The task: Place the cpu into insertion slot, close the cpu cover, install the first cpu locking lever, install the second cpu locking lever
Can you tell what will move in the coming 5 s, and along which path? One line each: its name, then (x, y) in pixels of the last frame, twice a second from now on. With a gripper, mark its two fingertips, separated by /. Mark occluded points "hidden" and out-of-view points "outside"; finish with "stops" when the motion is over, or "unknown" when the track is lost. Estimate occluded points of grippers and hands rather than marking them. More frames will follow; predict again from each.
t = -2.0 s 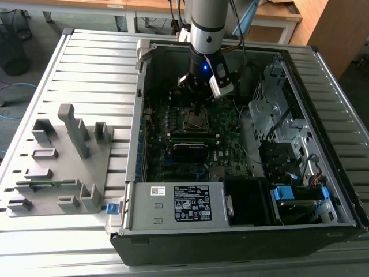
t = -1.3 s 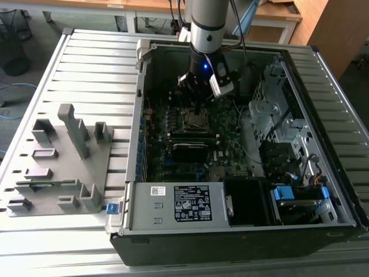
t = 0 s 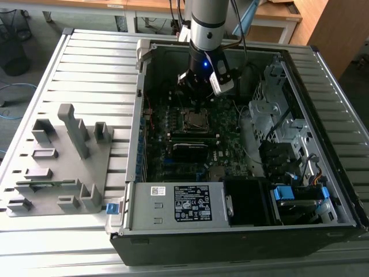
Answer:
black robot gripper: (196, 113)/(199, 113) (195, 113)/(198, 113) (195, 112)/(198, 112) (195, 112)/(198, 112) (195, 111)/(198, 111) (195, 110)/(198, 110) (194, 110)/(197, 110) (193, 110)/(195, 110) (191, 110)/(194, 110) (190, 110)/(193, 110) (186, 111)/(189, 111)

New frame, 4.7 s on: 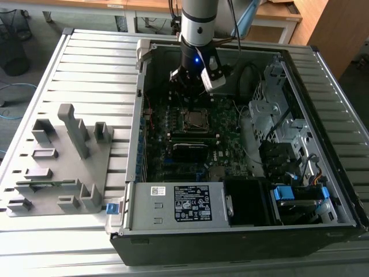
black robot gripper: (189, 110)/(192, 110) (185, 111)/(187, 111) (182, 111)/(185, 111) (182, 108)/(185, 108) (182, 105)/(185, 105) (181, 105)/(183, 105) (179, 105)/(182, 105) (178, 104)/(181, 104) stops

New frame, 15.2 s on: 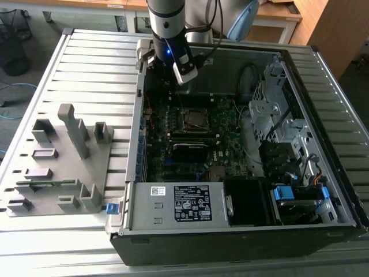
metal cpu locking lever: (180, 102) (181, 101) (183, 100) (186, 99) (190, 101) (193, 102) stops
black robot gripper: (171, 93)/(174, 93) (174, 93)/(177, 93) (178, 93)/(181, 93) (182, 93)/(185, 93) (183, 93)/(186, 93) (184, 93)/(187, 93) (184, 93)/(187, 93) stops

